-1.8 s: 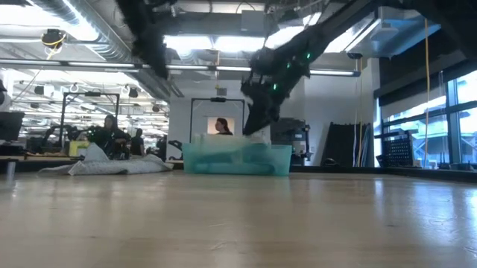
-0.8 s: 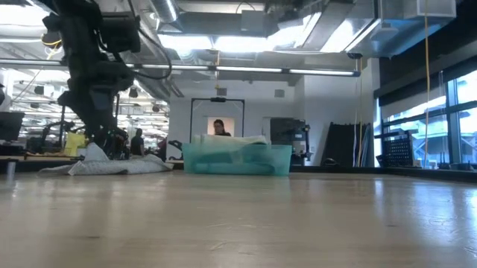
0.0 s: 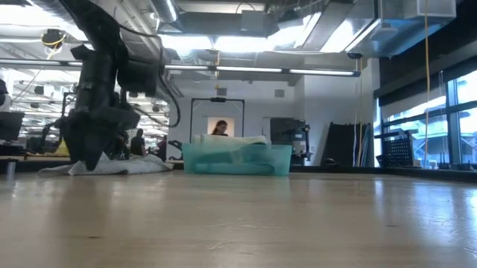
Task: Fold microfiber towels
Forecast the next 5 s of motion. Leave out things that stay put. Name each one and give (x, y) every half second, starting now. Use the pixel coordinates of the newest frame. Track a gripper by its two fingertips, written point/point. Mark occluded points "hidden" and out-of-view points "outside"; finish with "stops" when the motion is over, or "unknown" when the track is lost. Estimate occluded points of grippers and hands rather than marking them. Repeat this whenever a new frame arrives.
light gray waffle towel: (110, 165) (112, 152) (114, 139) (124, 123) (148, 100) (139, 83) (136, 73) (177, 63) (185, 60) (166, 50) (180, 40)
robot's left gripper: (82, 168)/(93, 168) (75, 174)/(85, 175) (95, 156)/(95, 156) (134, 29)/(134, 29) outside outside outside outside outside outside outside

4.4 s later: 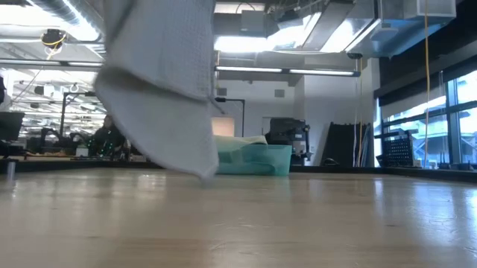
light gray waffle towel: (161, 51) (186, 48) (172, 23) (179, 23) (178, 22) (177, 21) (175, 21) (178, 21) (176, 22) (177, 33) (195, 43)
robot's right gripper: outside outside outside/(209, 1) (185, 38)/(187, 41) (190, 43)/(195, 50) (202, 7)/(205, 32) (214, 1)/(214, 27) (218, 26)/(224, 43) (201, 38)/(208, 49) (222, 53)/(222, 53) (280, 5)/(280, 5)

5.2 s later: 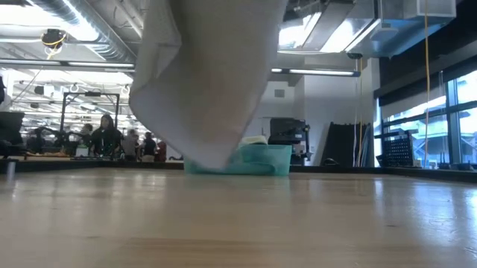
light gray waffle towel: (205, 45) (211, 78) (225, 80) (251, 60) (254, 95) (238, 136) (235, 164) (241, 182) (241, 189) (238, 193) (238, 193)
robot's left gripper: outside outside outside outside outside (18, 15)/(18, 15) (63, 114)/(63, 114) (96, 128)/(99, 125) (80, 129)/(84, 125) outside outside
robot's right gripper: outside outside outside outside outside (448, 14)/(446, 15) (403, 116)/(402, 117) (374, 124)/(373, 125) (356, 121)/(350, 127) (458, 81)/(445, 107) outside

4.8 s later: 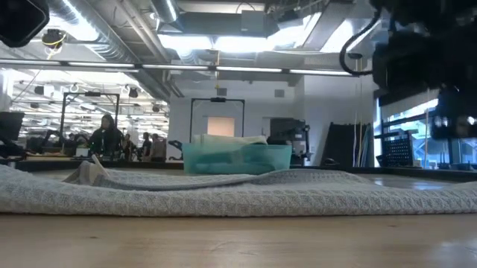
light gray waffle towel: (238, 193) (238, 193) (238, 193) (238, 193) (238, 193) (238, 193) (238, 193) (238, 193) (238, 192) (238, 137) (253, 49)
robot's left gripper: outside outside outside/(6, 145) outside/(25, 154) outside/(29, 147) (6, 183)/(43, 158) (1, 180)/(40, 153) (1, 180)/(40, 153) outside/(1, 169) outside outside
robot's right gripper: outside outside (466, 159)/outside (469, 145)/outside (468, 150)/outside (444, 165)/(460, 192) (461, 172)/(476, 201) (462, 189)/(468, 201) (473, 184)/(474, 185) outside outside

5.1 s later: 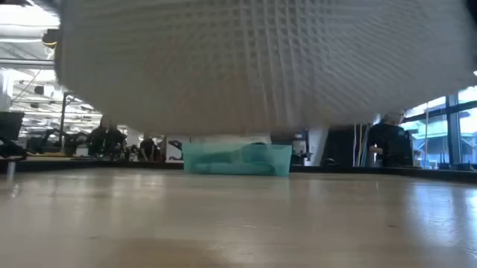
light gray waffle towel: (257, 30) (237, 7) (227, 22) (232, 62) (237, 102) (242, 141) (238, 173) (235, 205) stops
robot's left gripper: outside outside outside (148, 9)/(148, 9) (148, 30)/(148, 30) (69, 64)/(69, 64) outside outside outside outside outside
robot's right gripper: outside outside outside (337, 61)/(337, 62) (327, 22)/(327, 22) (412, 42)/(411, 44) outside outside outside outside outside

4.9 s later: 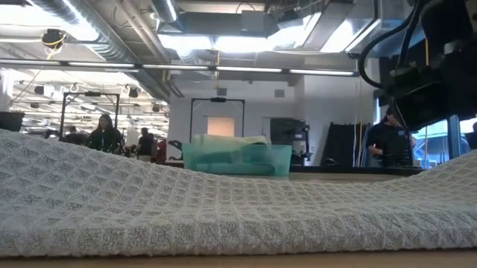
light gray waffle towel: (235, 207) (235, 207) (235, 206) (232, 199) (229, 184) (237, 182) (237, 182) (237, 182) (237, 182) (235, 182) (231, 182)
robot's left gripper: outside outside (125, 124)/(126, 116) (149, 178)/(149, 176) (143, 178)/(142, 179) (134, 147)/(135, 147) (155, 113)/(155, 111) (164, 125)/(164, 121) (167, 159)/(165, 152) (167, 168)/(163, 162) (165, 173)/(161, 169)
robot's right gripper: outside outside (397, 139)/(383, 153) (383, 205)/(373, 209) (306, 192)/(307, 193) (282, 145)/(282, 146) (311, 104)/(309, 110) (353, 109)/(354, 118) (354, 72)/(355, 88) (360, 77)/(360, 92) (359, 77)/(359, 92)

